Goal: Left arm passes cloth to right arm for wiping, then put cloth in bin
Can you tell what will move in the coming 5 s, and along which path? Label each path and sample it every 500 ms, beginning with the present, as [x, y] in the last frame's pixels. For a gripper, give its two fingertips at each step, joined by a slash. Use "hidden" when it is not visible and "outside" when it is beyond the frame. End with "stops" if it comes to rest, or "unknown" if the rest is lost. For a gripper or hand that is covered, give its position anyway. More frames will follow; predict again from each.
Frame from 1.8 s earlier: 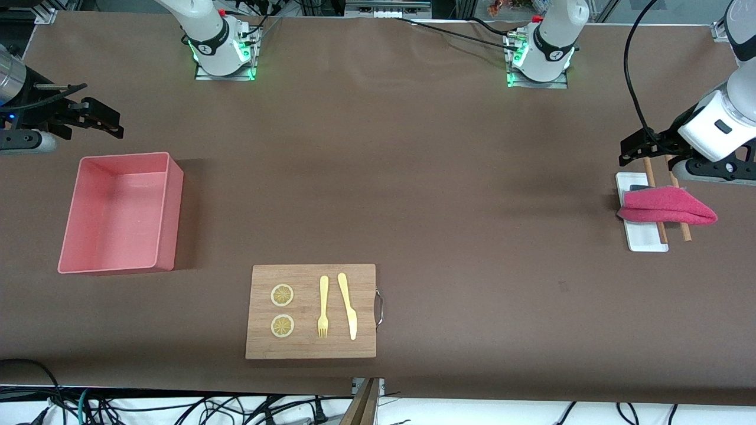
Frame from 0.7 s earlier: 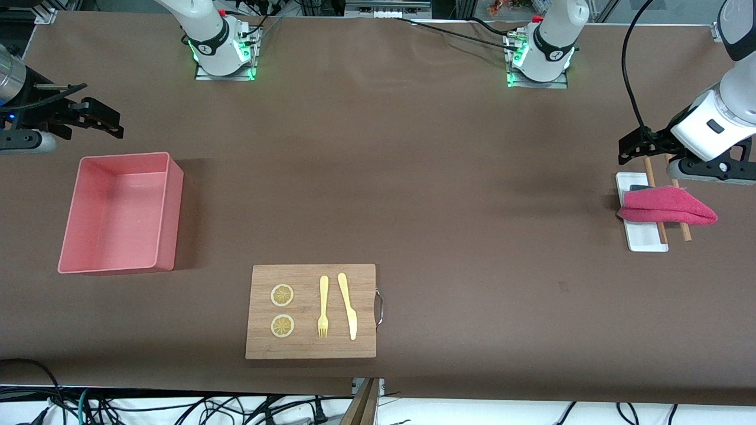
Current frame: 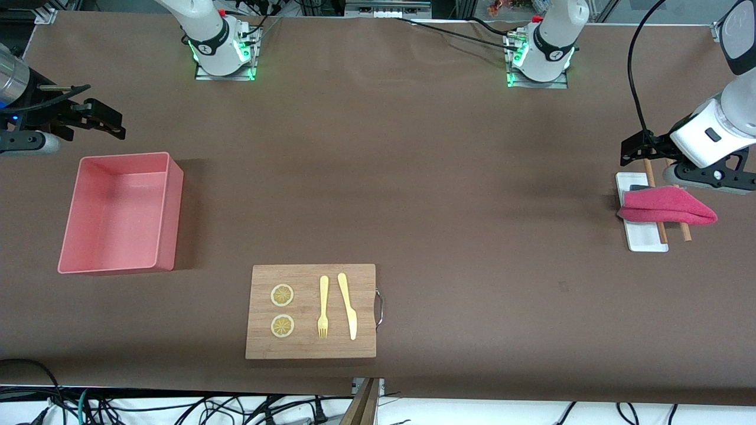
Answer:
pink-red cloth: [666, 207] [666, 207] [666, 207] [666, 207] [666, 207] [666, 207] [667, 207] [667, 207] [667, 207] [667, 207] [645, 212]
robot's left gripper: [624, 161]/[669, 168] [637, 147]/[680, 162] [635, 146]/[674, 166] [621, 172]/[660, 185] [613, 187]/[646, 198] [615, 191]/[645, 199] [621, 194]/[638, 198] [629, 196]/[630, 197] [631, 199]/[632, 199] [634, 200]/[635, 200] [631, 191]/[632, 191]
robot's right gripper: [73, 136]/[121, 135] [75, 140]/[122, 140] [68, 142]/[117, 141] [54, 112]/[105, 111] [47, 82]/[98, 81] [104, 131]/[147, 118] [146, 155]/[176, 126] [174, 169]/[189, 132] [199, 179]/[203, 140] [214, 171]/[210, 132] [232, 171]/[224, 135]

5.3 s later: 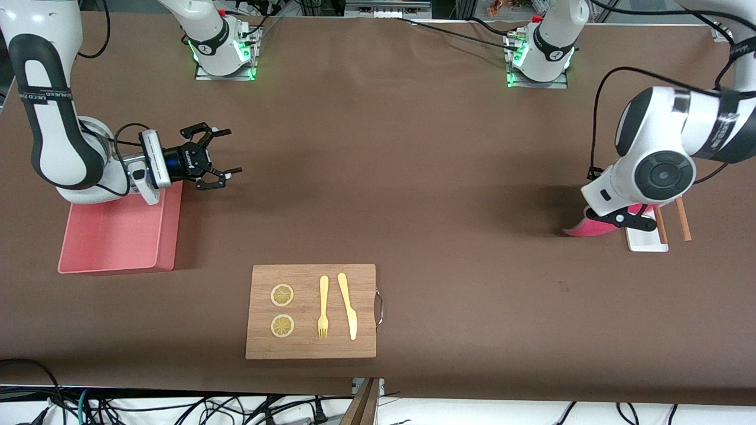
pink-red cloth: [610, 220] [516, 191] [458, 173] [396, 188] [350, 148] [370, 171] [367, 161] [365, 162] [364, 168] [346, 217] [305, 196]
robot's left gripper: [613, 179]/[614, 179] [556, 165]/[556, 165] [467, 138]/[468, 138] [393, 134]/[394, 134] [357, 121]/[357, 120] [357, 121]/[357, 121] [357, 121]/[357, 121] [357, 121]/[357, 121] [357, 121]/[357, 121] [352, 131]/[373, 117] [391, 139]/[427, 127]
robot's right gripper: [242, 167]/[232, 132] [268, 164]/[257, 128] [293, 170]/[285, 132] [328, 181]/[323, 142] [349, 190]/[346, 150] [361, 190]/[359, 150] [367, 189]/[367, 162] [367, 180]/[367, 179] [363, 184]/[363, 183] [343, 188]/[343, 188] [292, 178]/[292, 178]

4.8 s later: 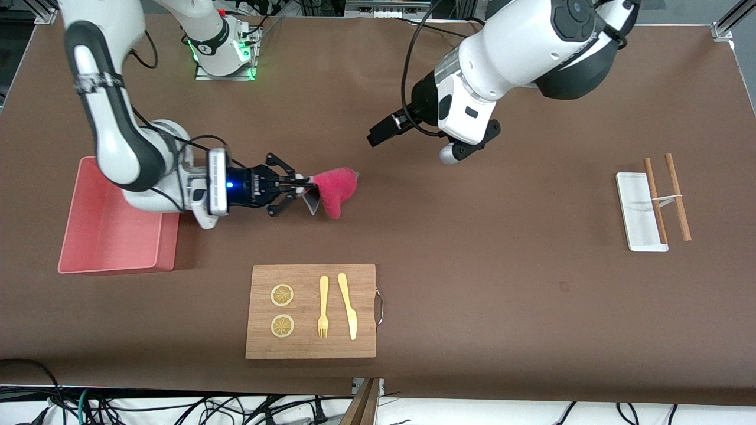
pink-red cloth: [332, 190] [268, 199] [233, 160] [216, 168] [204, 181] [205, 194] [209, 194] [256, 196] [304, 199] [351, 202] [321, 206]
robot's left gripper: [369, 141]/[401, 123] [437, 148]/[478, 143] [507, 155]/[552, 162] [571, 155]/[619, 165] [615, 151]/[665, 161] stops
robot's right gripper: [319, 183]/[319, 183] [255, 160]/[255, 159] [211, 147]/[211, 146] [184, 151]/[185, 150] [181, 158]/[181, 158] [190, 182]/[191, 182] [204, 198]/[205, 198] [254, 202]/[255, 202] [324, 195]/[325, 195] [364, 186]/[365, 186] [304, 198]/[305, 198]

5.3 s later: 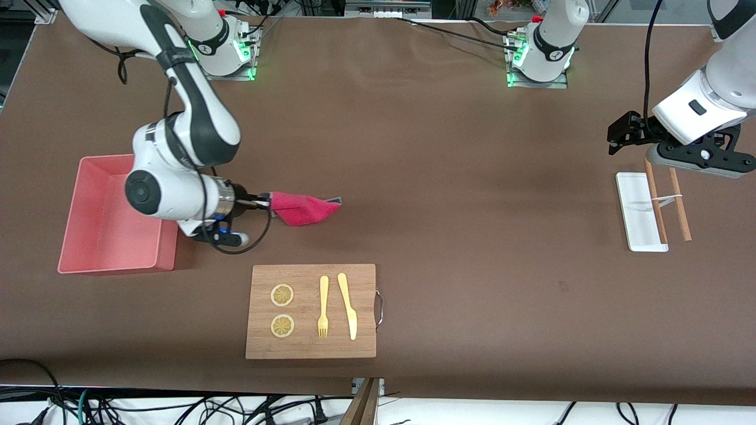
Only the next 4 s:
pink-red cloth: [302, 209] [247, 211] [201, 210] [153, 191] [118, 177] [118, 186] [127, 196] [137, 206] [143, 212]
robot's right gripper: [265, 204]/[266, 204] [201, 213]/[202, 213] [156, 212]/[156, 211] [113, 175]/[113, 175] [66, 154]/[67, 154] [62, 172]/[63, 171] [49, 178]/[75, 171] [56, 161]/[102, 157] [71, 134]/[119, 134]

